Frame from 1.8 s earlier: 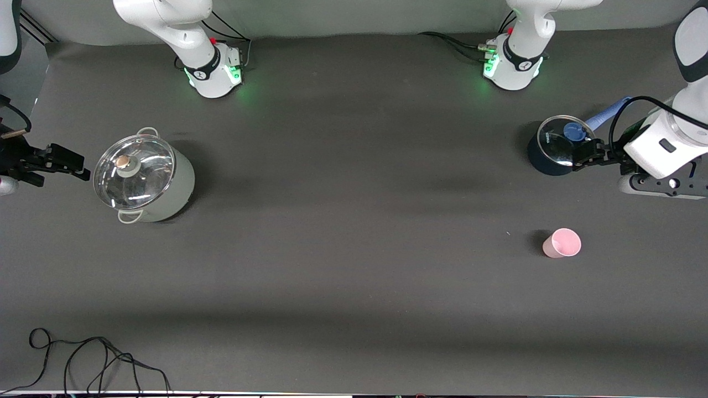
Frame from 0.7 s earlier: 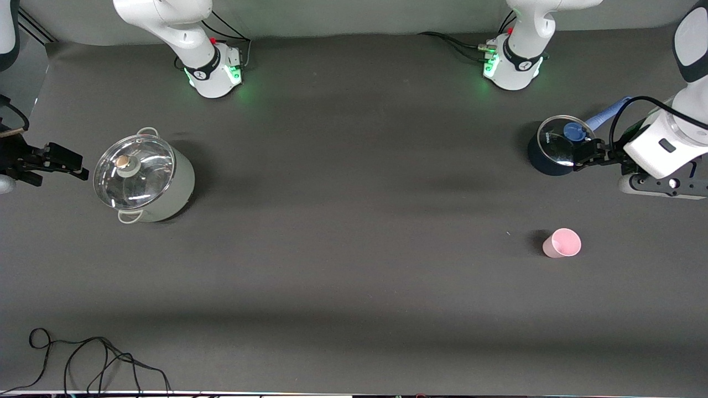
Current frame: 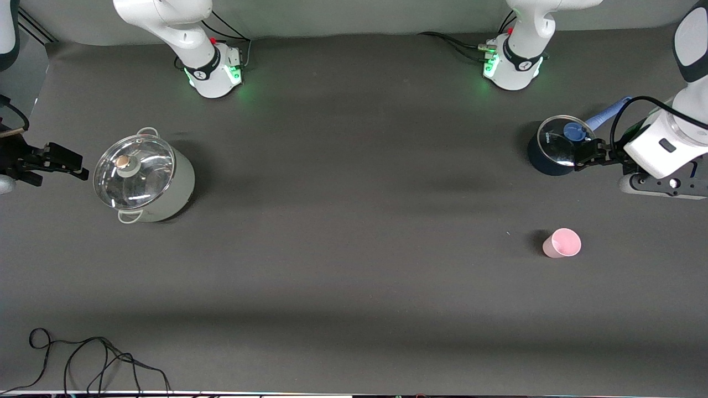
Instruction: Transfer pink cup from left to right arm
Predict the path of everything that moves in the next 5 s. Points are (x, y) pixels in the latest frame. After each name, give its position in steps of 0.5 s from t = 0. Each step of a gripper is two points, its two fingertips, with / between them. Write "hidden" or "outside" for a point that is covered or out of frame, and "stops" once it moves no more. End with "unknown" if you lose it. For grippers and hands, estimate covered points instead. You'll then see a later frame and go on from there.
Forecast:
robot's left gripper: (577, 167)/(622, 171) (578, 166)/(622, 173) (587, 158)/(624, 188) (614, 156)/(634, 197) (647, 165)/(655, 206) (638, 186)/(642, 222) (601, 201)/(604, 233) (582, 212)/(588, 241) (576, 221)/(585, 250) (567, 225)/(576, 254) (555, 232)/(564, 261)

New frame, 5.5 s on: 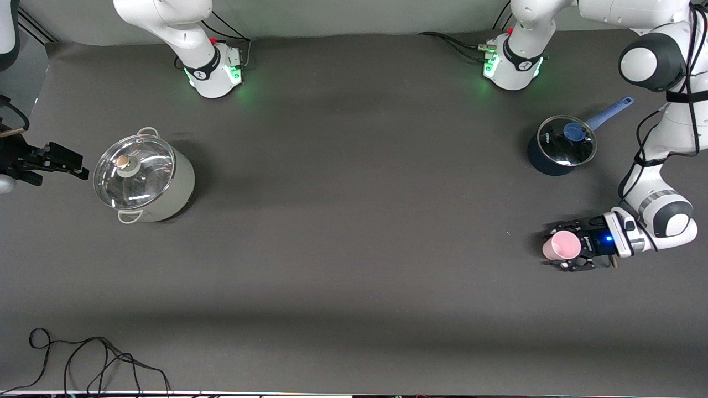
pink cup: (562, 245) (545, 248) (504, 255) (436, 258) (370, 247) (303, 237) (270, 215) (263, 207) (255, 199) stops
robot's left gripper: (544, 238)/(552, 264) (540, 242)/(546, 262) (487, 251)/(490, 272) (407, 259)/(411, 282) (347, 258)/(353, 281) (286, 238)/(295, 263) (250, 206)/(260, 232) (241, 197)/(251, 223) stops
robot's right gripper: (43, 181)/(86, 176) (43, 181)/(86, 176) (43, 181)/(85, 176) (43, 181)/(86, 176) (45, 176)/(87, 173) (45, 157)/(76, 174) (53, 152)/(75, 179) (101, 160)/(123, 188) (172, 149)/(194, 177) (209, 151)/(233, 180) (224, 164)/(247, 193)

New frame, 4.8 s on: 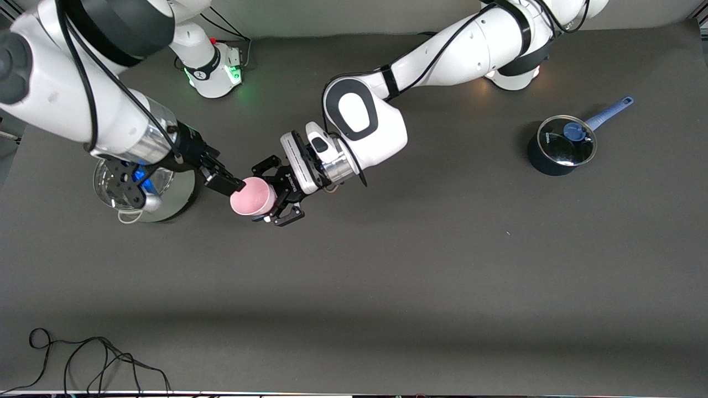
pink cup: (253, 197) (253, 197) (253, 197) (252, 196) (254, 200) (230, 219) (186, 240) (88, 249) (54, 237) (104, 257) (142, 268)
robot's left gripper: (239, 196)/(250, 221) (239, 196)/(250, 221) (239, 196)/(250, 221) (238, 195)/(249, 220) (240, 198)/(250, 223) (246, 200)/(261, 236) (278, 237)/(290, 274) (364, 251)/(362, 285) (489, 232)/(476, 262) (582, 201)/(565, 235) (611, 176)/(618, 221)
robot's right gripper: (218, 157)/(242, 186) (228, 169)/(251, 198) (238, 178)/(250, 193) (245, 186)/(245, 186) (245, 188)/(246, 189) (235, 196)/(235, 197) (180, 231)/(181, 231) (66, 242)/(67, 242) (29, 235)/(30, 235) (87, 258)/(88, 258) (129, 270)/(130, 270)

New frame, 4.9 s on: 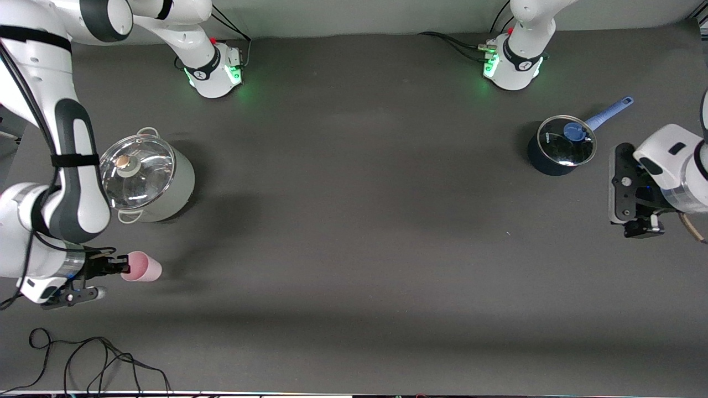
robot's left gripper: (616, 178)/(615, 222) (596, 180)/(629, 215) (565, 186)/(609, 197) (518, 173)/(561, 180) (536, 170)/(580, 175) (547, 175)/(594, 177) (554, 178)/(599, 178) (550, 177)/(594, 177) (573, 186)/(619, 190) (577, 188)/(624, 192) (581, 189)/(628, 193)
robot's right gripper: (126, 270)/(127, 269) (135, 270)/(136, 270) (130, 269)/(138, 267) (106, 271)/(136, 263) (70, 230)/(104, 224) (75, 210)/(113, 210) (54, 190)/(92, 191) (50, 172)/(87, 175) (51, 178)/(90, 179) stops

